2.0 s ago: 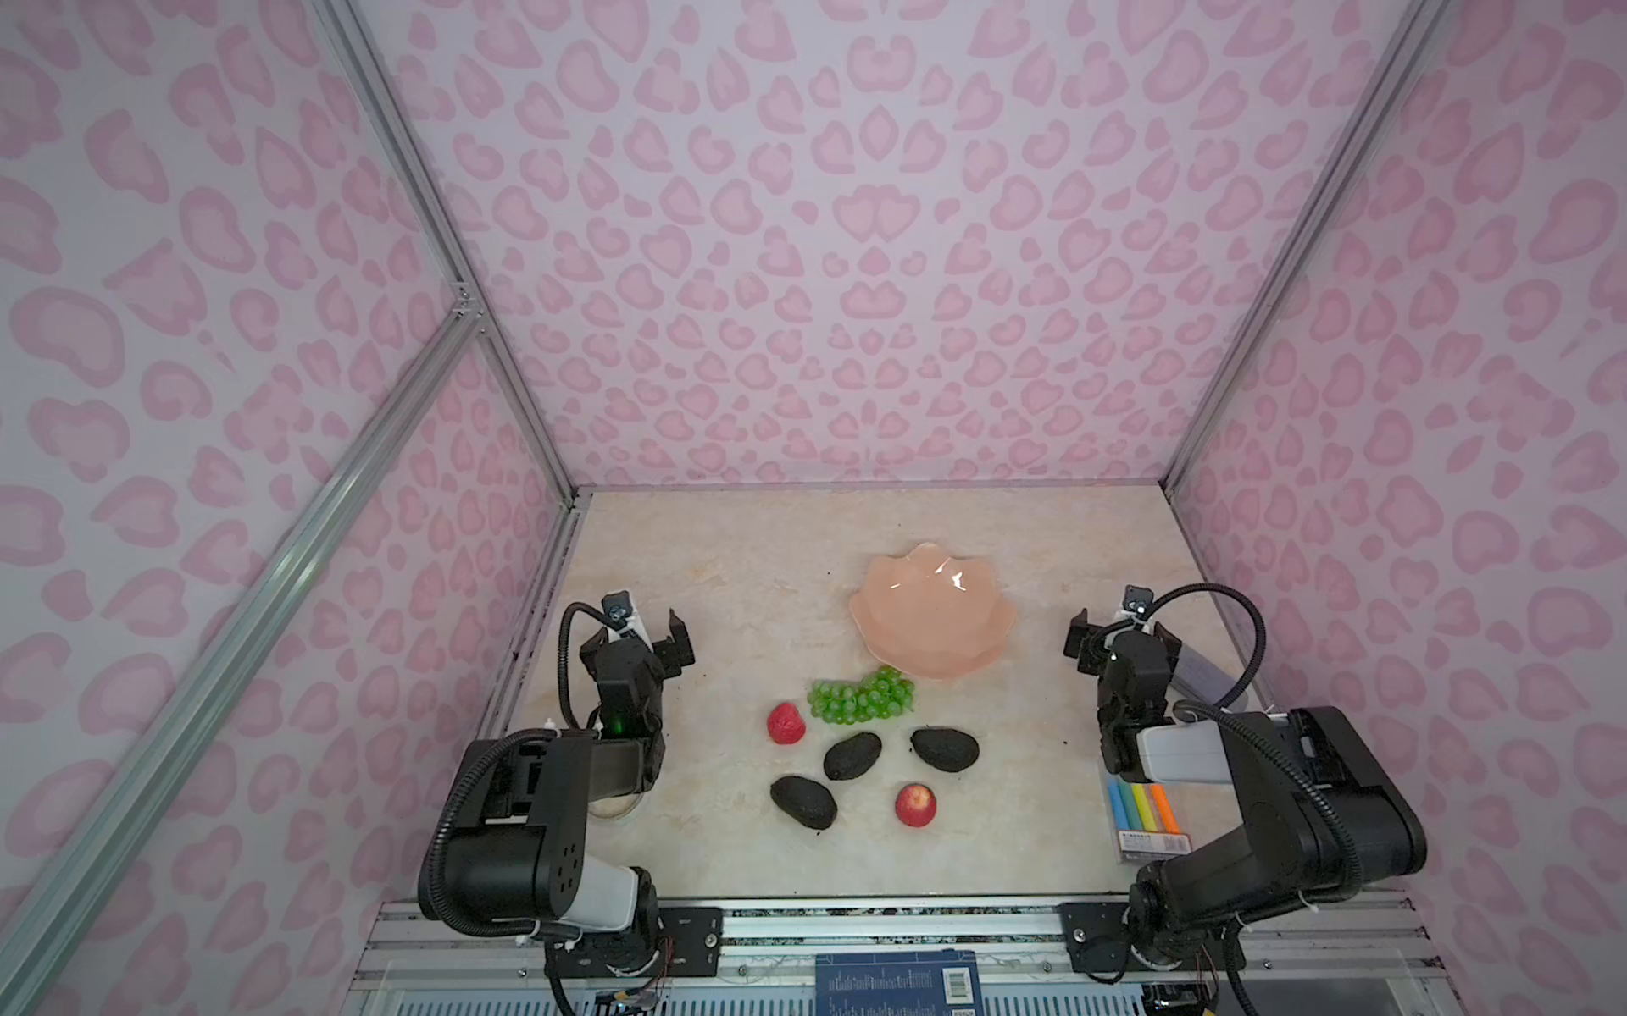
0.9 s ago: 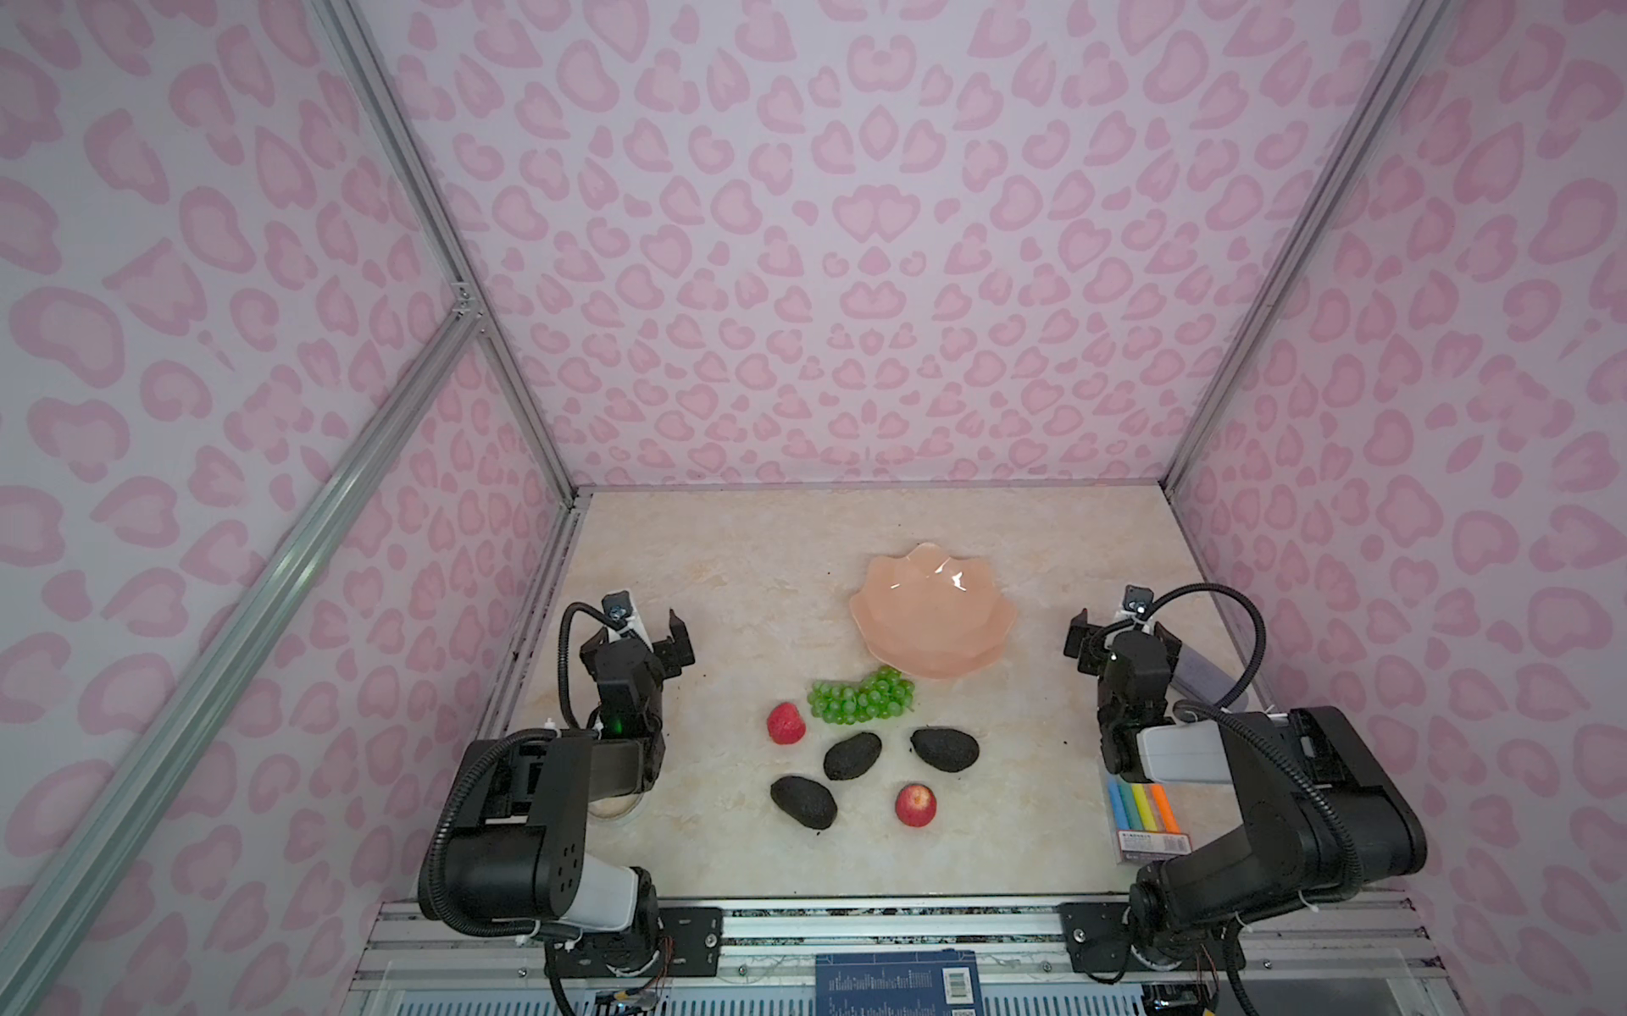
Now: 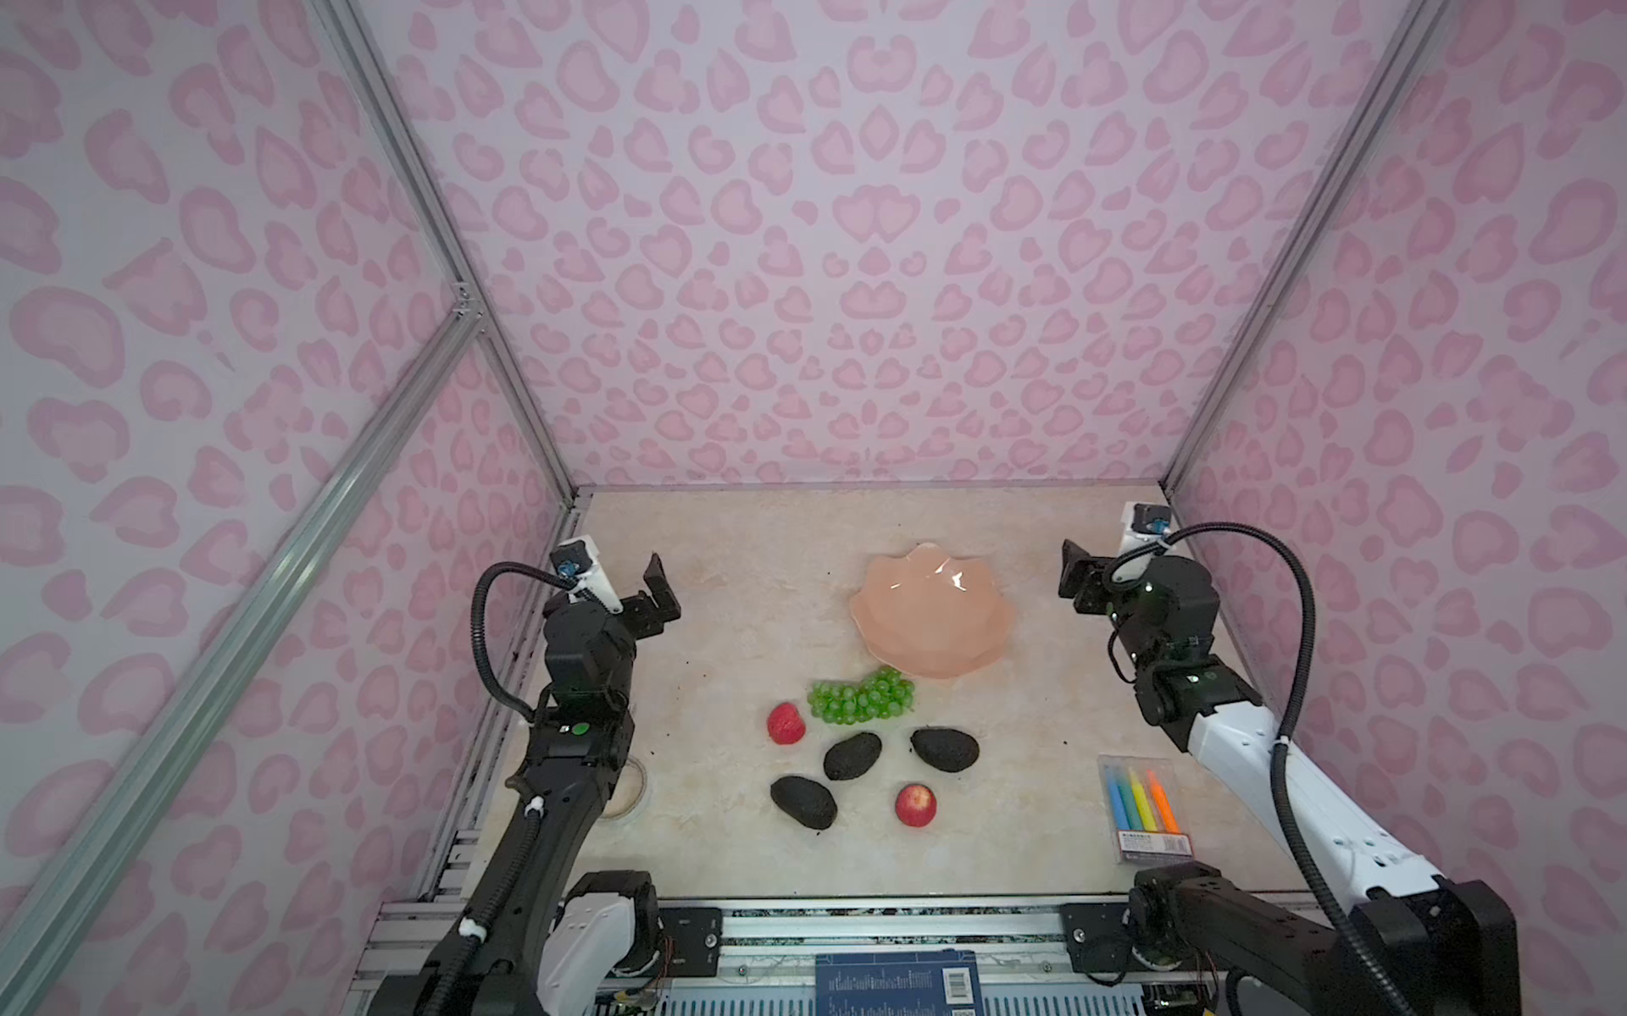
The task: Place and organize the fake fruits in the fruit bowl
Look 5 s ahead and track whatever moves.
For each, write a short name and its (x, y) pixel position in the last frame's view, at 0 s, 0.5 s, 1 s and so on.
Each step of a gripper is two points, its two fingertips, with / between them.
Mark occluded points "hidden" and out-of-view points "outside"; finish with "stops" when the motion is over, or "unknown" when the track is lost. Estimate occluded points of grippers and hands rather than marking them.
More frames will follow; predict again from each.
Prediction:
dark avocado: (946, 747) (946, 747) (946, 747) (946, 747) hidden (923, 605) stops
robot's left gripper: (587, 577)/(657, 559) (593, 600)/(663, 582) (598, 598)/(667, 580) (635, 628)/(695, 612) (714, 683)/(769, 673) (720, 708)/(776, 698) (731, 724)/(787, 716) (747, 727)/(798, 721) (773, 695)/(801, 692) (870, 613)/(897, 615) (896, 629)/(927, 632)
robot's right gripper: (1064, 544)/(1123, 547) (946, 717)/(999, 706) (924, 754)/(976, 729) (932, 749)/(955, 736) (940, 617)/(968, 611) (915, 604)/(940, 599) (904, 607)/(945, 602) (945, 577)/(993, 577) (986, 589)/(1037, 593) (1018, 637)/(1071, 644) (1033, 649)/(1089, 658)

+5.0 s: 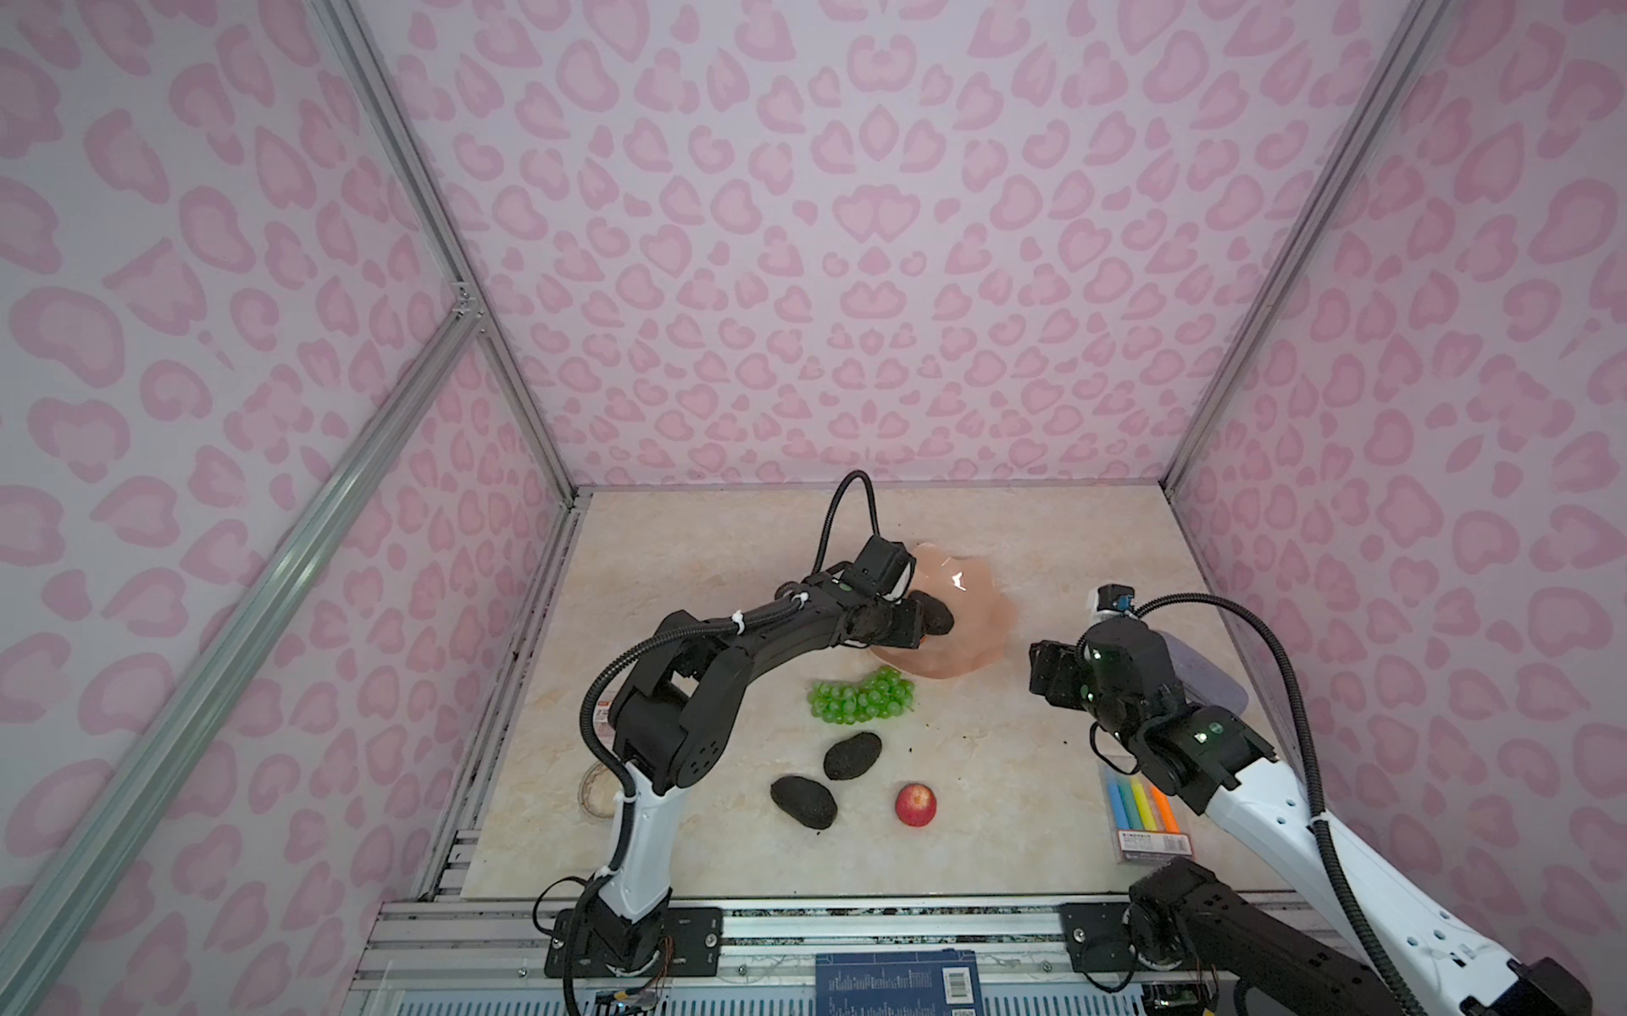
red-yellow apple: (915, 805) (915, 805) (915, 805) hidden hidden hidden hidden (941, 645) stops
dark avocado: (803, 800) (803, 800) (803, 800) (803, 800) (803, 800) (804, 800) (806, 800) (808, 800) (803, 729) (847, 627) (880, 604)
robot's left gripper: (897, 628)/(927, 631) (899, 578)/(942, 583) (799, 551)/(854, 558) (710, 650)/(767, 644) (704, 736)/(754, 721) (732, 783)/(781, 768) (755, 798)/(807, 788) (774, 793)/(827, 787) (789, 720)/(822, 718) (864, 592)/(895, 596) (877, 585)/(905, 590)
robot's right gripper: (1032, 649)/(1088, 658) (1029, 653)/(1084, 661) (926, 745)/(978, 738) (888, 792)/(937, 783) (903, 754)/(928, 751) (955, 617)/(978, 618) (934, 632)/(962, 632) (933, 614)/(979, 616) (971, 620)/(1019, 626) (956, 678)/(1004, 680) (854, 739)/(897, 743)

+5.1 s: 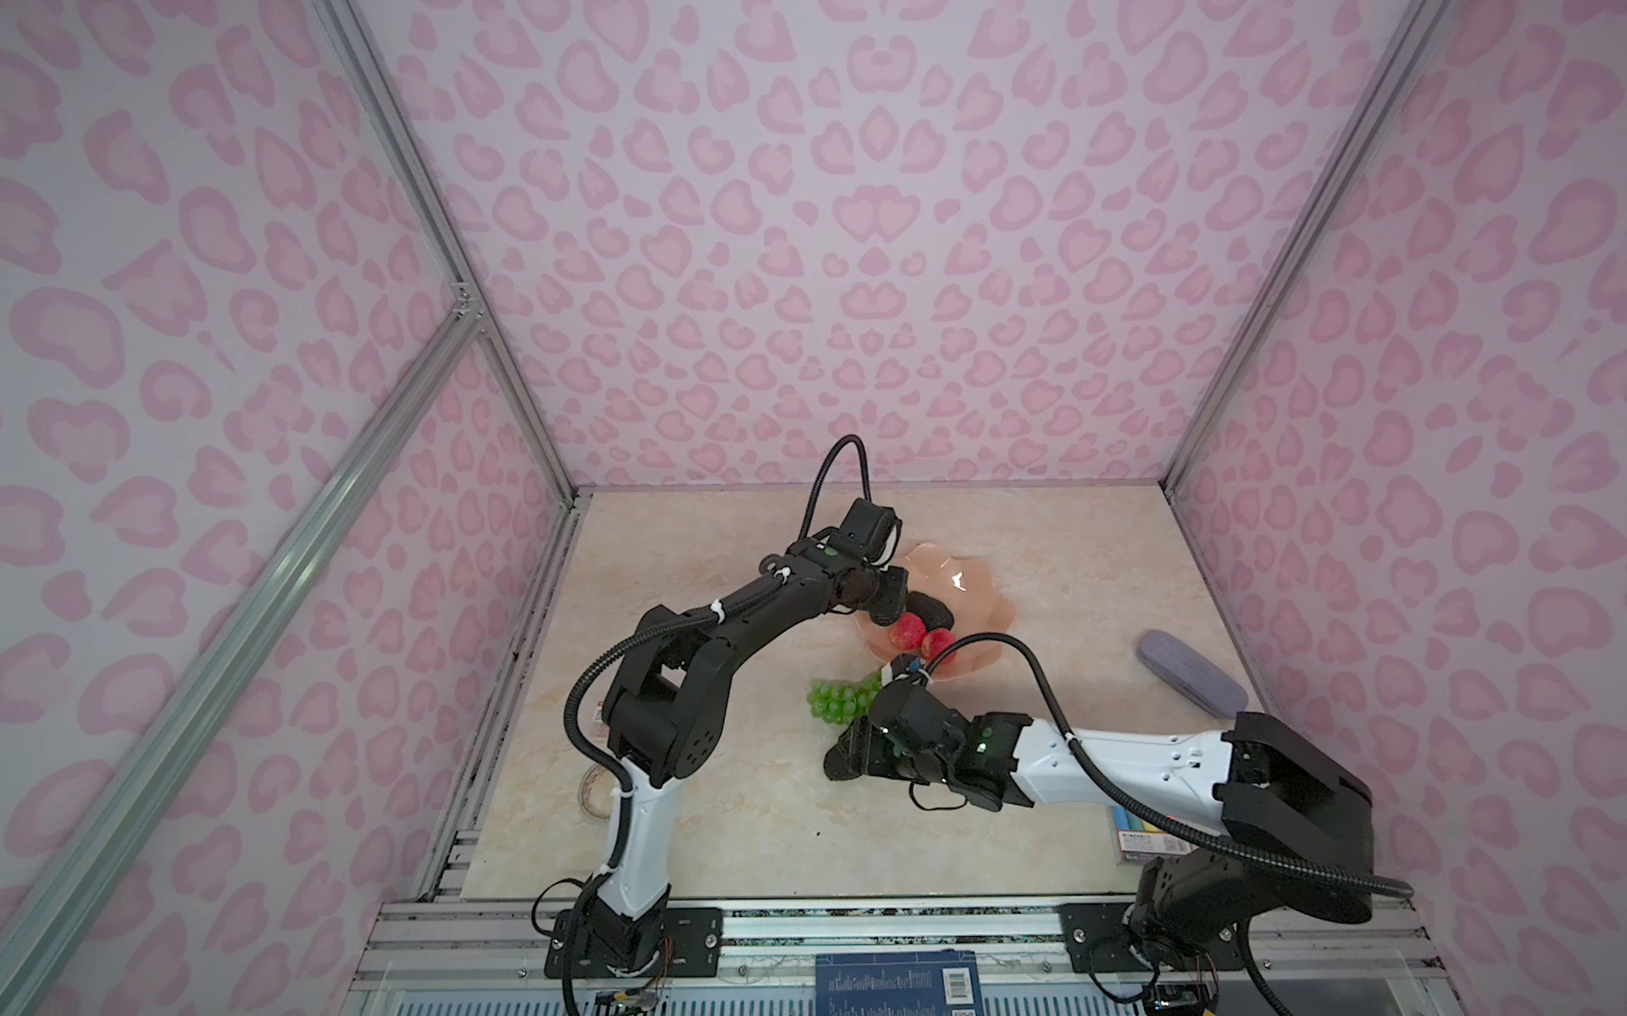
bright red fruit: (908, 630) (908, 630) (941, 640) (938, 640) (938, 640) (935, 639) (934, 639) (936, 640) hidden hidden hidden
red-yellow apple: (941, 645) (941, 645) (979, 625) (976, 631) (976, 632) (973, 636) (970, 639) (969, 640) hidden hidden hidden
dark avocado: (852, 754) (847, 754) (859, 754) (937, 688) (977, 614) (948, 592) (931, 591) (928, 589) hidden (928, 589) (928, 589)
robot's left gripper: (878, 590)/(906, 595) (883, 595)/(913, 600) (884, 579)/(924, 586) (854, 499)/(903, 509) (743, 566)/(802, 574) (699, 656)/(763, 662) (686, 667)/(752, 671) stops
robot's right gripper: (840, 742)/(882, 748) (831, 753)/(871, 762) (853, 754)/(868, 757) (933, 686)/(955, 690) (982, 609)/(1004, 614) (923, 597)/(942, 601) (916, 589)/(947, 596) (891, 634)/(936, 619) (838, 690)/(869, 647) (837, 713)/(859, 666) (829, 717)/(845, 677)

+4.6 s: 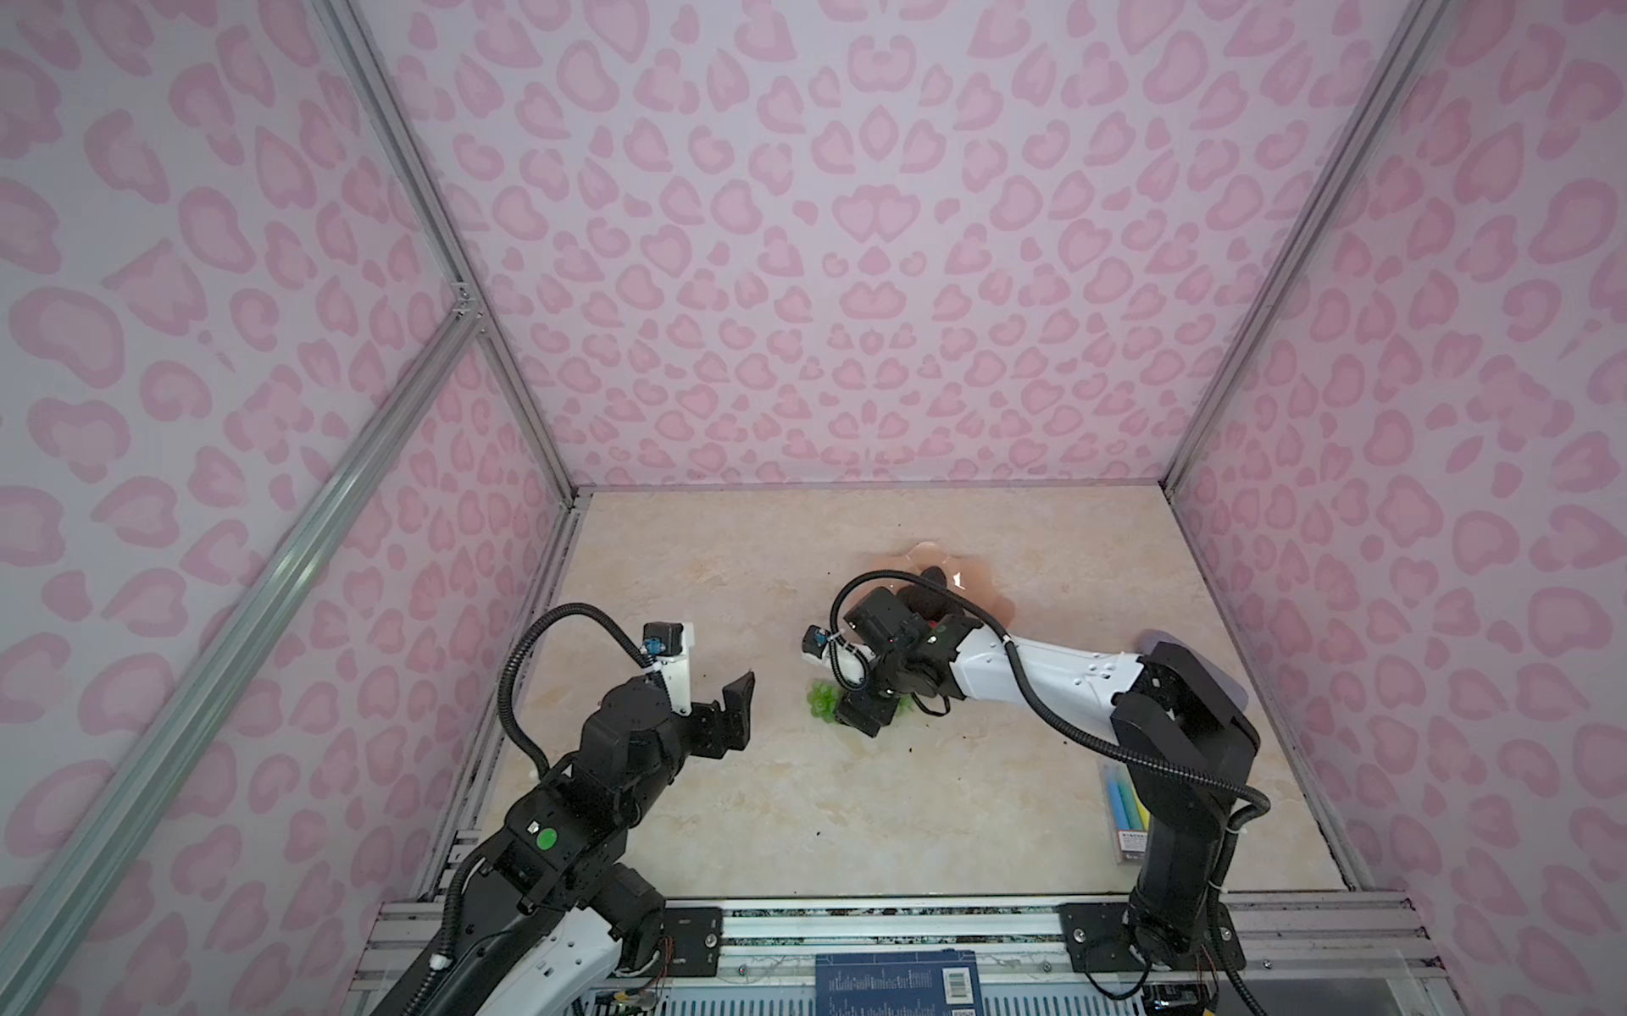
green grape bunch: (862, 696) (854, 707) (839, 715) (852, 651) (901, 620) (931, 614) (946, 617) stops
robot's left gripper: (686, 669)/(752, 677) (687, 669)/(753, 677) (686, 669)/(752, 677) (681, 668)/(748, 676) (684, 667)/(751, 675) (691, 666)/(757, 676) (692, 663)/(758, 674) (689, 659)/(756, 670) (667, 651)/(743, 659) (591, 660)/(661, 641) (611, 640)/(675, 626)
robot's right gripper: (839, 718)/(859, 671) (828, 715)/(840, 685) (804, 720)/(811, 712) (812, 633)/(819, 629) (886, 600)/(896, 597) (928, 573)/(939, 572) (933, 583)/(959, 583) (921, 556)/(971, 551) (1000, 567)/(1066, 562) (1068, 635)/(1137, 641) (1074, 634)/(1141, 640)

